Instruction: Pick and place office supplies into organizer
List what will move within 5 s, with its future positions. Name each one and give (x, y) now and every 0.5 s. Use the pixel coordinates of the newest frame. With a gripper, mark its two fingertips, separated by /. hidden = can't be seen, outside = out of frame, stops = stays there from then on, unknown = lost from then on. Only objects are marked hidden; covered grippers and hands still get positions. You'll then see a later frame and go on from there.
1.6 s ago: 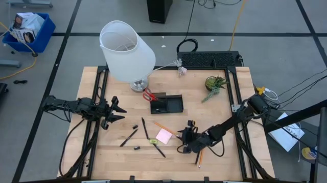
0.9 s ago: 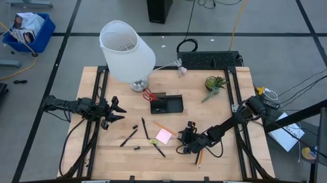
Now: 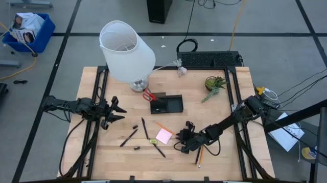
orange pencil: (166, 129) (164, 132) (163, 133) (166, 127) (167, 116) (170, 104) (170, 115) (171, 126) (172, 137) (172, 141) (172, 141)
pink sticky note pad: (164, 136) (163, 140) (161, 143) stops
robot's left gripper: (126, 112)/(124, 117) (126, 112)/(124, 117) (126, 112)/(124, 117) (126, 112)/(124, 117) (126, 112)/(124, 117) (126, 112)/(124, 117) (126, 112)/(124, 117) (125, 111)/(122, 115) (129, 118)/(127, 120) (136, 120)/(135, 123) (147, 130)/(146, 134)
robot's right gripper: (177, 137)/(178, 135) (177, 136)/(177, 135) (177, 134)/(177, 133) (176, 131)/(176, 131) (179, 119)/(179, 118) (182, 108)/(182, 108) (182, 118)/(182, 118) (184, 129)/(184, 129) (181, 139)/(181, 139) (184, 141)/(184, 140) (187, 151)/(186, 149)

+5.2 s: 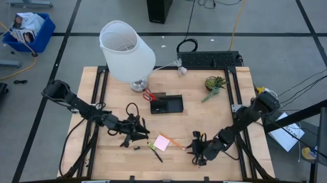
orange pencil: (172, 141) (174, 133) (176, 125) (177, 119) (177, 117) (178, 117) (179, 117) (178, 122) (176, 127) (174, 133) (171, 135)
robot's left gripper: (150, 133)/(149, 137) (151, 132)/(149, 136) (151, 132)/(149, 136) (151, 131)/(150, 135) (151, 130)/(150, 135) (151, 130)/(150, 135) (151, 130)/(150, 135) (151, 129)/(150, 134) (151, 129)/(150, 133) (157, 128)/(157, 132) (167, 129)/(168, 134)
robot's right gripper: (186, 153)/(186, 149) (183, 157)/(183, 150) (187, 140)/(188, 134) (192, 124)/(193, 119) (191, 120)/(192, 115) (189, 121)/(190, 116) (190, 121)/(191, 119) (191, 121)/(191, 120) (188, 126)/(188, 125) (183, 133)/(183, 132) (180, 134)/(179, 134)

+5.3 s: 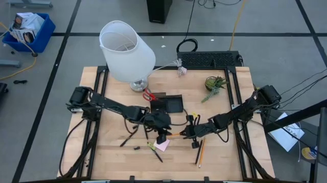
robot's left gripper: (171, 129)/(171, 134) (169, 131)/(170, 136) (168, 132)/(169, 137) (166, 135)/(167, 140) (167, 135)/(167, 139) (167, 135)/(168, 139) (167, 135)/(168, 139) (167, 133)/(168, 138) (174, 128)/(175, 132) (173, 128)/(174, 133) (168, 131)/(169, 136)
robot's right gripper: (180, 134)/(179, 134) (179, 134)/(179, 134) (178, 134)/(178, 134) (183, 137)/(183, 135) (184, 135)/(184, 127) (181, 138)/(181, 132) (185, 134)/(185, 132) (184, 136)/(184, 135) (183, 134)/(183, 134) (180, 134)/(180, 133) (178, 132)/(178, 132)

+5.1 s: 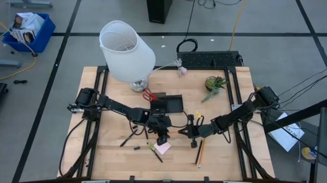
orange pencil: (172, 132) (172, 133) (175, 133) (177, 133) (180, 132) (183, 131) (183, 131) (183, 132) (181, 131) (177, 125) (168, 103)
robot's left gripper: (169, 132)/(170, 136) (169, 133)/(170, 133) (169, 136)/(169, 137) (174, 139)/(174, 140) (180, 133)/(180, 133) (182, 131)/(183, 132) (182, 131)/(183, 132) (183, 131)/(183, 132) (177, 125)/(178, 134) (157, 118)/(158, 127) (150, 119)/(150, 128)
robot's right gripper: (178, 132)/(178, 132) (178, 133)/(178, 132) (181, 134)/(180, 128) (192, 130)/(191, 125) (196, 136)/(195, 130) (194, 135)/(193, 129) (191, 134)/(190, 130) (190, 132)/(190, 131) (189, 131)/(189, 130) (181, 125)/(182, 124) (171, 104)/(172, 103)

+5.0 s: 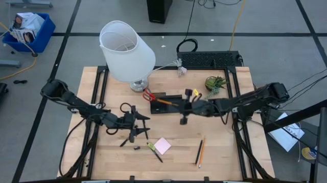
orange pencil: (168, 103) (167, 97) (162, 97) stops
robot's right gripper: (171, 104)/(172, 103) (171, 98)/(171, 97) (167, 97)/(167, 96) (168, 101)/(168, 96) (180, 135)/(180, 130) (187, 147)/(185, 142) (182, 144)/(181, 139) (188, 144)/(188, 140) (188, 143)/(187, 139) (191, 154)/(189, 150) (192, 150)/(191, 146)

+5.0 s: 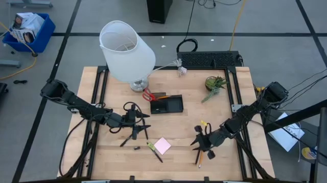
robot's right gripper: (192, 150)/(191, 146) (194, 149)/(192, 145) (200, 135)/(199, 133) (200, 131)/(200, 130) (199, 135)/(198, 133) (193, 140)/(193, 139) (195, 144)/(198, 144) (197, 143)/(200, 144) stops

